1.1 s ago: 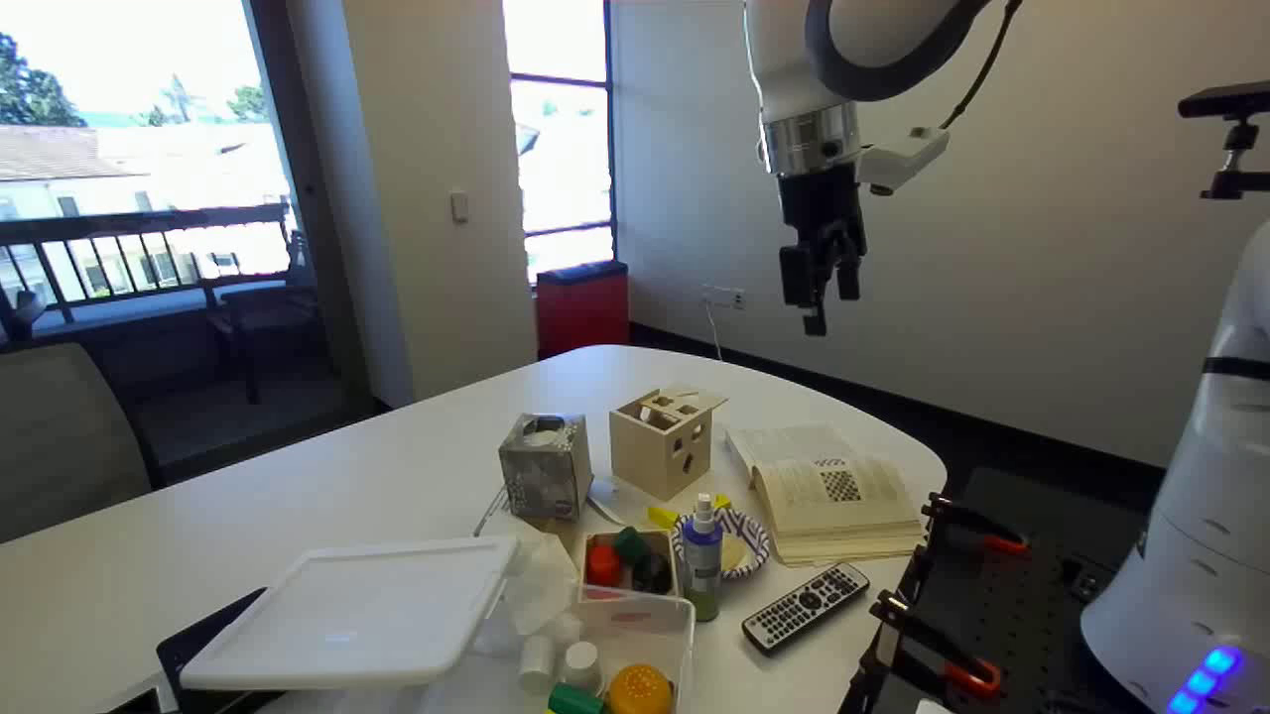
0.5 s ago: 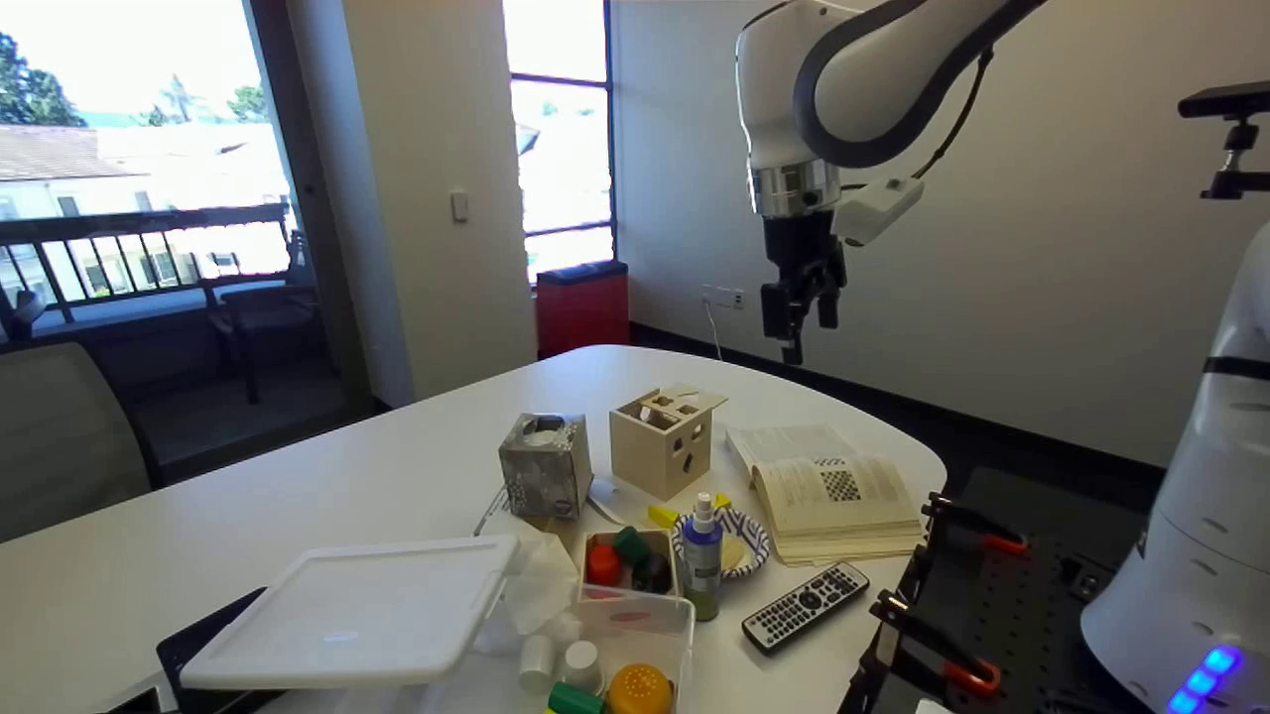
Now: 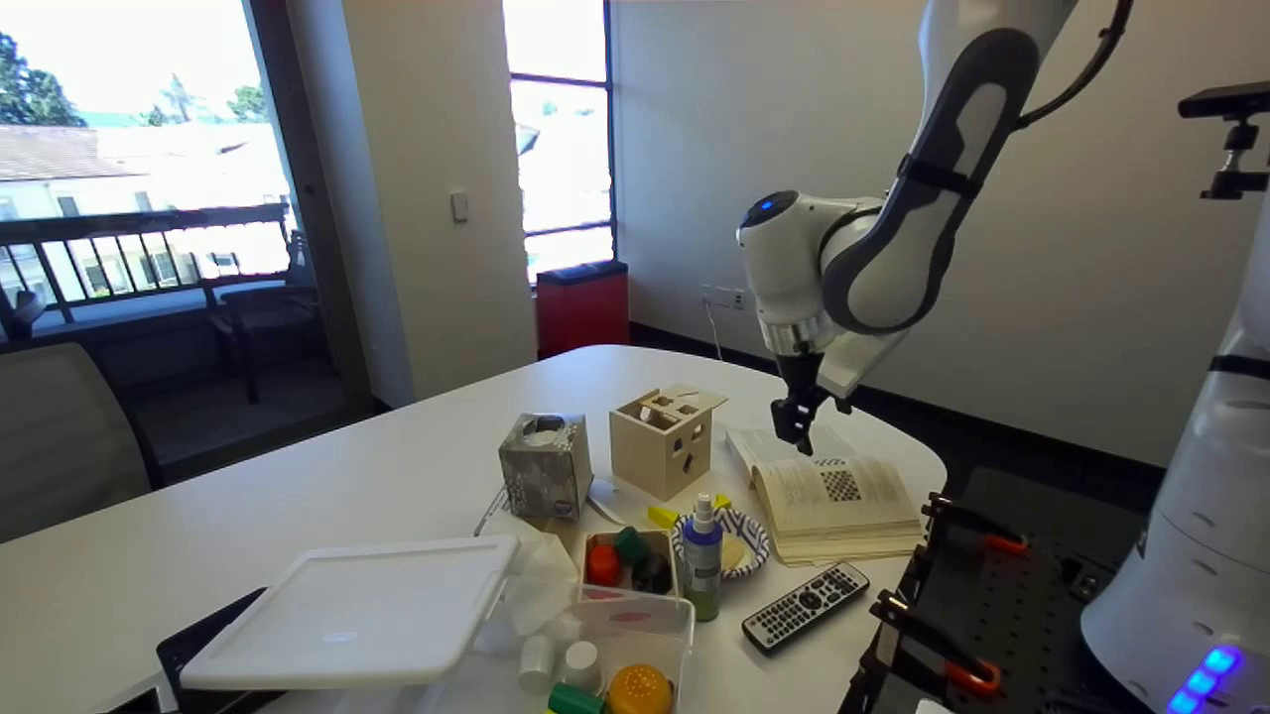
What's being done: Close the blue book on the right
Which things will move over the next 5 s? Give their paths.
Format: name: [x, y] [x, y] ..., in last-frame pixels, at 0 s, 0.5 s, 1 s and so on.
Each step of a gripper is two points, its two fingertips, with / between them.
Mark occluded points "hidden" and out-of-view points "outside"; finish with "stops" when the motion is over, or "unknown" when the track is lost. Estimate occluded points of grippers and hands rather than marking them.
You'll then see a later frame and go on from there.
blue book: [825, 494] [825, 494] [825, 494] [825, 494] [825, 490] [824, 486] [823, 481] [821, 474] [820, 466] [814, 460] [807, 454]
gripper: [840, 414]/[805, 452] [854, 483]/[815, 519] [852, 526]/[811, 562] [851, 541]/[810, 576] [847, 536]/[805, 570] [842, 526]/[801, 560] [840, 507]/[800, 539] [831, 491]/[791, 523] [825, 475]/[786, 507] [819, 440]/[780, 470] [814, 410]/[775, 438]

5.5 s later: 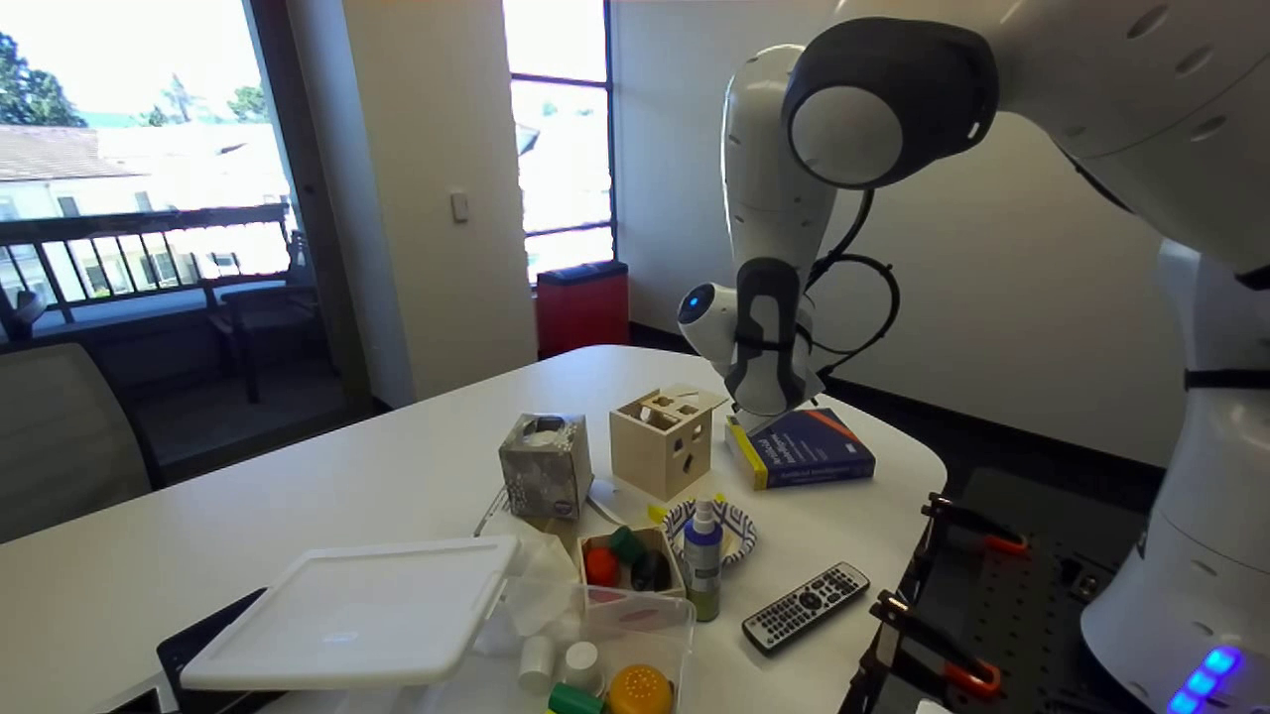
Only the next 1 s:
gripper: [811, 402]/[771, 428] [801, 407]/[758, 426] [794, 367]/[746, 377]

